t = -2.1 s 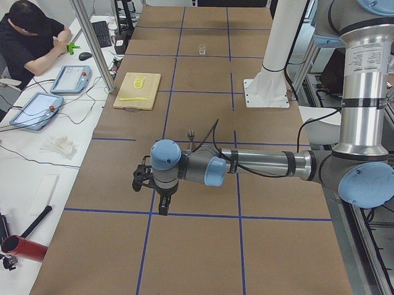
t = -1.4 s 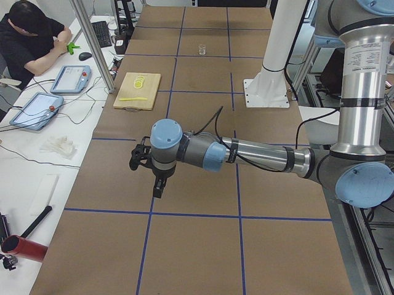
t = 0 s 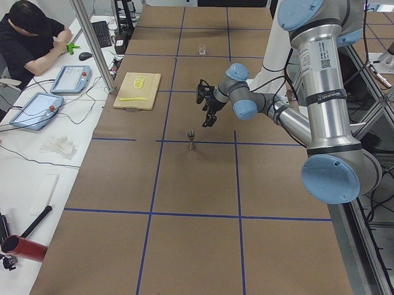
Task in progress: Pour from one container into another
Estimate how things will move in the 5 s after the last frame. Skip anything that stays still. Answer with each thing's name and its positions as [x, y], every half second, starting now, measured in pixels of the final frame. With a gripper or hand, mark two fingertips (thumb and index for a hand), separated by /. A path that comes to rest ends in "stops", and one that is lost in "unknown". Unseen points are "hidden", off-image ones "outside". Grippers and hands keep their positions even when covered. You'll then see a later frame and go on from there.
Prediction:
steel jigger: [191, 140] [191, 140] [191, 140] [191, 140] [191, 140] [191, 140] [191, 140] [191, 140] [191, 140] [189, 133] [184, 118]
hand on the left: [54, 37]/[63, 43] [54, 37]/[63, 43] [54, 37]/[63, 43] [54, 37]/[63, 43] [54, 37]/[63, 43] [44, 30]/[51, 34] [31, 21]/[38, 24] [32, 21]/[38, 24] [33, 22]/[40, 24] [35, 24]/[40, 25] [37, 29]/[40, 26]
robot's left gripper: [203, 126]/[204, 111] [213, 135]/[211, 122] [208, 143]/[206, 130] [201, 144]/[198, 131] [196, 145]/[193, 132] [193, 145]/[190, 133] [191, 146]/[189, 134] [189, 146]/[188, 136] [188, 145]/[187, 137] [186, 141]/[185, 138] [181, 124]/[181, 121]
robot's right gripper: [188, 4]/[188, 0] [187, 2]/outside [191, 6]/[192, 1] [198, 12]/[199, 8] [202, 17]/[203, 12] [205, 21]/[206, 16] [206, 23]/[207, 18] [206, 23]/[207, 19] [207, 24]/[207, 19] [208, 25]/[208, 21] [208, 31]/[208, 25]

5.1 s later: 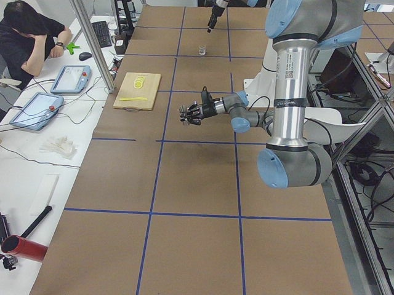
steel jigger: [183, 115] [182, 107] [181, 100] [180, 102] stops
hand on the left: [37, 29]/[40, 26] [35, 29]/[37, 26] [33, 29]/[35, 26] [33, 29]/[35, 26] [32, 29]/[35, 26] [30, 29]/[32, 24] [27, 27]/[27, 21] [24, 26]/[23, 18] [22, 25]/[20, 17] [20, 24]/[18, 16] [19, 23]/[17, 15]
robot's left gripper: [181, 121]/[180, 118] [179, 110]/[179, 107] [177, 104]/[178, 102] [177, 104]/[177, 102] [177, 107]/[177, 104] stops
robot's right gripper: [208, 32]/[208, 27] [208, 39]/[208, 32] [207, 45]/[205, 38] [206, 49]/[205, 42] [205, 52]/[203, 45] [204, 54]/[202, 46] [202, 54]/[200, 46] [201, 55]/[199, 47] [200, 55]/[199, 48] stops

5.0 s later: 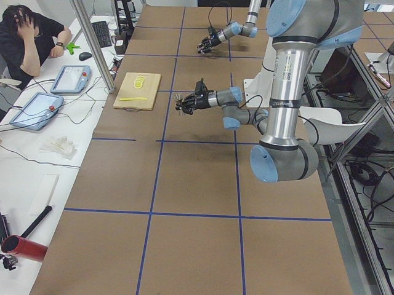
steel jigger: [179, 104] [181, 100] [182, 95] [185, 89] [189, 81] [194, 74] [194, 72] stops
small clear glass: [201, 49] [195, 45] [190, 41] [187, 40] [187, 42] [187, 44] [191, 46] [192, 46] [191, 45] [186, 44] [184, 44]
hand on the left: [19, 23]/[17, 15] [18, 23]/[16, 15] [18, 23]/[15, 15] [17, 24]/[14, 16] [16, 24]/[13, 16] [15, 24]/[12, 17] [14, 25]/[10, 18] [17, 27]/[15, 19] [22, 28]/[23, 20] [22, 30]/[24, 16] [25, 31]/[26, 14]
robot's left gripper: [176, 108]/[177, 106] [176, 107]/[177, 104] [177, 102]/[178, 100] [182, 92]/[183, 90] [188, 86]/[189, 84] [192, 75]/[194, 74] [192, 74]/[194, 72] stops
robot's right gripper: [198, 53]/[197, 49] [193, 48]/[192, 45] [188, 43]/[186, 39] [186, 47]/[182, 43] [185, 49]/[181, 45] [186, 51]/[181, 46] [191, 54]/[186, 49] [194, 57]/[189, 52] [192, 55]/[187, 50] [187, 51]/[181, 45] [185, 50]/[179, 44]

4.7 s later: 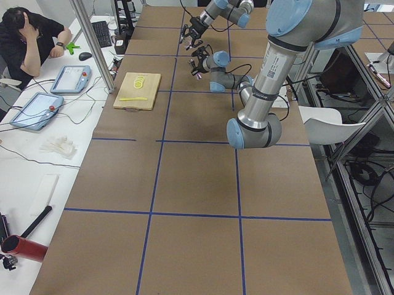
hand on the left: [22, 30]/[24, 14] [27, 31]/[28, 14] [30, 31]/[32, 18] [30, 29]/[38, 24] [31, 27]/[43, 29] [31, 26]/[41, 29] [30, 26]/[39, 29] stops

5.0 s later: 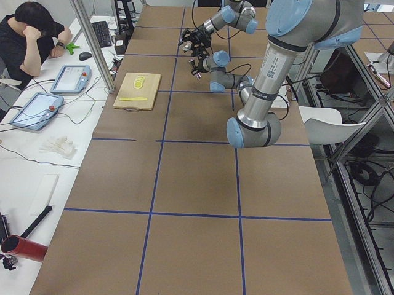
steel jigger: [195, 69] [195, 69] [195, 68] [195, 68] [192, 68] [190, 68] [184, 78] [175, 98] [173, 113] [177, 125] [182, 133]
small clear glass: [186, 47] [186, 45] [185, 44] [185, 42] [185, 40] [185, 38] [185, 37] [187, 37] stops
robot's left gripper: [193, 72]/[195, 70] [193, 72]/[195, 70] [193, 71]/[195, 70] [193, 71]/[195, 69] [192, 70]/[195, 68] [189, 69]/[192, 67] [181, 78]/[183, 76] [171, 100]/[172, 98] [165, 120]/[166, 116] [170, 133]/[170, 130] [180, 139]/[180, 136]
robot's right gripper: [184, 52]/[178, 46] [184, 51]/[178, 45] [184, 51]/[178, 44] [183, 49]/[178, 42] [182, 45]/[178, 38] [182, 44]/[179, 38] [181, 41]/[179, 37] [183, 42]/[183, 38] [182, 37]/[183, 34] stops

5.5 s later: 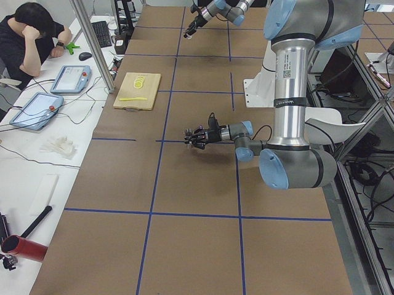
small clear glass: [188, 35] [188, 35] [188, 35] [190, 37] [192, 38] [192, 40] [193, 42] [194, 43] [197, 47] [199, 47] [201, 48]
robot's left gripper: [185, 142]/[185, 139] [186, 141]/[186, 138] [187, 143]/[187, 138] [188, 144]/[188, 135] [192, 146]/[192, 133] [197, 152]/[199, 139] [206, 145]/[209, 131] [216, 133]/[220, 119] [217, 128]/[222, 114] [216, 126]/[221, 112] [215, 126]/[220, 112]
robot's right gripper: [184, 38]/[184, 35] [184, 38]/[184, 35] [184, 38]/[185, 35] [185, 39]/[186, 36] [188, 41]/[188, 38] [189, 42]/[189, 38] [189, 43]/[190, 40] [192, 48]/[192, 44] [194, 51]/[194, 47] [197, 52]/[197, 49] [198, 51]/[197, 48]

